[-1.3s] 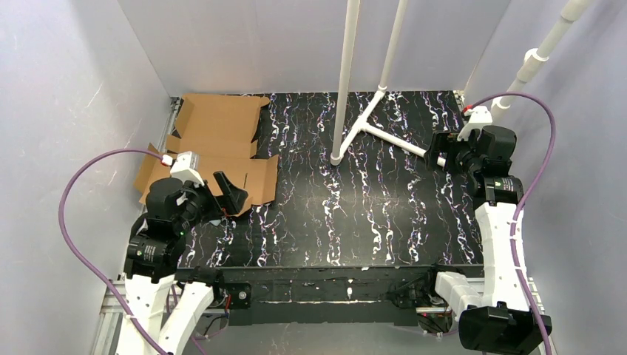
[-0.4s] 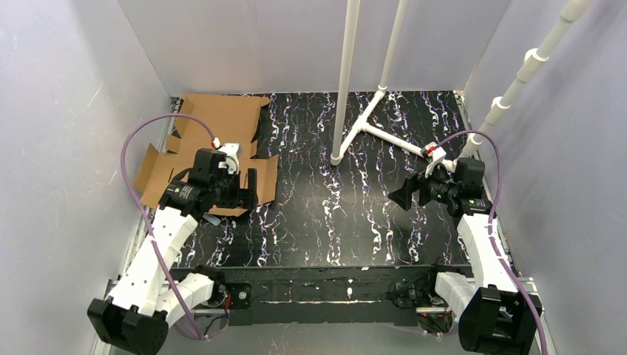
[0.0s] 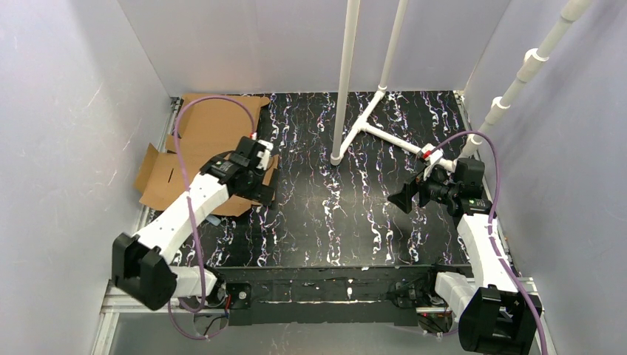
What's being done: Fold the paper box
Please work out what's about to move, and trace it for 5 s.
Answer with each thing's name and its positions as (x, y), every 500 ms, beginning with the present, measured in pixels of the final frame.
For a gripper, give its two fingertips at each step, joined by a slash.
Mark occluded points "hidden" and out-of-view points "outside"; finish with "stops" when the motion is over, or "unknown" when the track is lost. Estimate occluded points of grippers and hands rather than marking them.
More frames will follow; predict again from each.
brown cardboard box: (211, 157) (218, 157) (226, 157) (235, 158) (253, 167) (271, 176) (281, 180) stops
robot's left gripper: (237, 190)/(266, 199) (259, 183)/(284, 186) (268, 188)/(277, 189) (272, 177)/(273, 177) (293, 178)/(294, 178) (320, 195)/(329, 194) (301, 200)/(327, 213) (283, 215)/(301, 240) (278, 226)/(282, 255) (283, 225)/(284, 248) (283, 225)/(283, 241)

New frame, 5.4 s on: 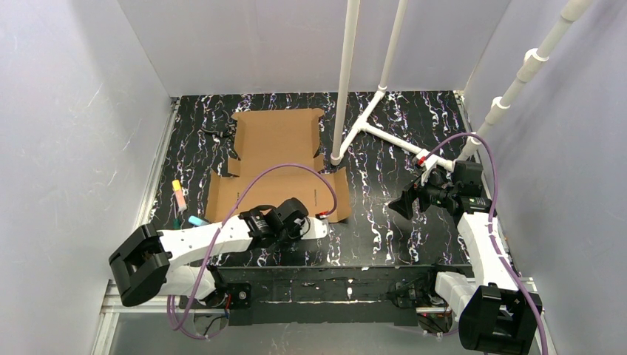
brown cardboard box: (278, 176) (289, 178) (293, 190) (296, 204) stops
robot's left gripper: (287, 226)/(288, 227) (307, 223)/(308, 224) (333, 233)/(334, 233) (320, 211)/(342, 223) (261, 206)/(285, 205) (235, 201)/(257, 189) (227, 198)/(239, 177) (232, 191)/(239, 176) (220, 179)/(231, 168) (222, 196)/(236, 180) (239, 180)/(239, 180)
robot's right gripper: (389, 203)/(405, 187) (389, 204)/(405, 187) (389, 204)/(405, 188) (390, 203)/(406, 187) (366, 191)/(381, 175) (362, 186)/(371, 180) (364, 178)/(364, 178) (362, 178)/(362, 178) (361, 184)/(366, 180) (362, 182)/(371, 169) (361, 184)/(367, 174)

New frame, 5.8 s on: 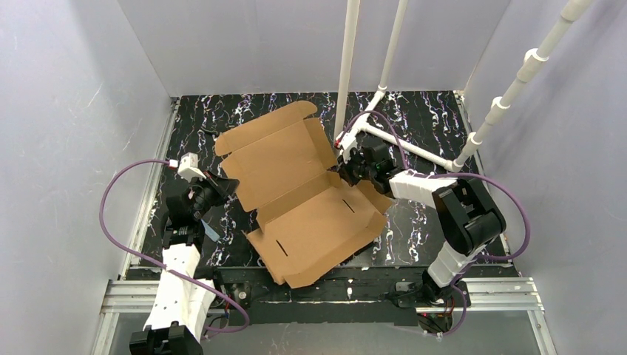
robot's right gripper: (338, 172)/(338, 172) (322, 185)/(322, 185) (339, 176)/(339, 175) (397, 202)/(397, 202) (380, 220)/(380, 220) (365, 231)/(365, 231) (373, 262)/(356, 238) (357, 263)/(340, 240) (347, 248)/(337, 231) (340, 238)/(336, 226) (342, 237)/(336, 214)

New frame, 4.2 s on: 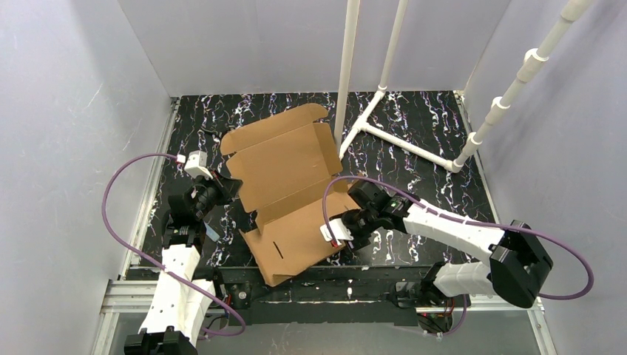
brown cardboard box: (294, 192) (298, 191) (303, 190) (300, 192) (301, 196) (308, 194) (319, 187) (320, 188) (315, 195) (312, 201) (320, 205)
robot's left gripper: (241, 180)/(241, 180) (244, 179)/(245, 179) (245, 178)/(245, 178) (255, 178)/(255, 178) (238, 184)/(239, 184) (240, 188)/(241, 188) (248, 193)/(249, 194) (263, 190)/(263, 191) (263, 188)/(264, 188) (260, 193)/(260, 193) (249, 201)/(249, 202)
robot's right gripper: (345, 246)/(337, 229) (339, 238)/(336, 225) (341, 235)/(336, 213) (353, 247)/(347, 222) (355, 216)/(356, 192) (358, 191)/(371, 179) (365, 179)/(365, 179) (377, 165)/(377, 165) (379, 170)/(379, 170) (371, 180)/(371, 180) (359, 190)/(359, 190)

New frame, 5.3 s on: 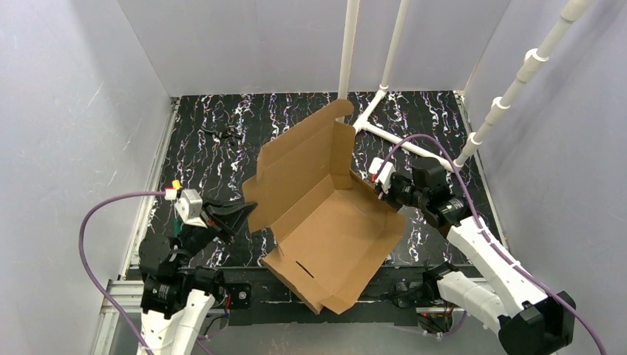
brown cardboard box: (324, 207) (334, 191) (329, 196) (330, 198) (337, 190) (339, 187) (338, 188) (336, 190) stops
robot's left gripper: (256, 199)/(256, 200) (277, 170)/(277, 170) (268, 170)/(269, 170) (270, 176)/(271, 176) (284, 161)/(284, 161) (284, 157)/(285, 158) (286, 166)/(292, 169) (258, 142)/(275, 148) (260, 121)/(278, 132) (268, 153)/(284, 166) (276, 160)/(283, 165)
robot's right gripper: (375, 190)/(375, 190) (380, 181)/(380, 181) (379, 190)/(379, 190) (379, 186)/(379, 186) (386, 193)/(393, 186) (383, 184)/(385, 183) (390, 172)/(390, 172) stops

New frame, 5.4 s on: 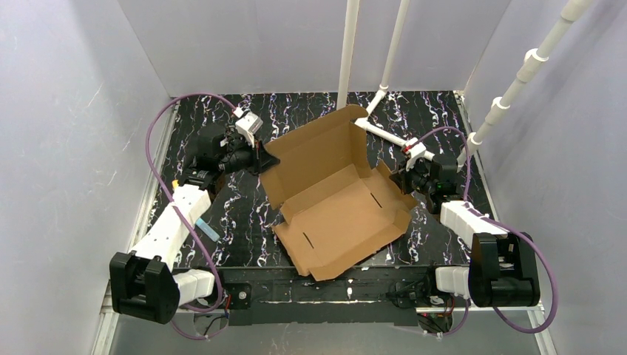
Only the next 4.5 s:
brown cardboard box: (335, 193) (323, 181) (316, 180) (317, 191) (319, 195) (322, 194) (322, 193) (321, 193) (318, 187) (313, 182)
robot's left gripper: (279, 159)/(280, 160) (273, 144)/(273, 144) (275, 135)/(276, 136) (279, 155)/(279, 156) (279, 163)/(280, 164) (280, 160)/(281, 161) (275, 154)/(276, 155) (278, 157)/(279, 158) (283, 148)/(283, 149) (281, 148)/(282, 149)
robot's right gripper: (391, 175)/(391, 175) (383, 166)/(383, 166) (372, 154)/(372, 154) (368, 164)/(368, 164) (370, 170)/(370, 170) (366, 172)/(366, 172) (365, 174)/(365, 174) (360, 174)/(360, 174) (351, 157)/(351, 157) (343, 160)/(343, 160)

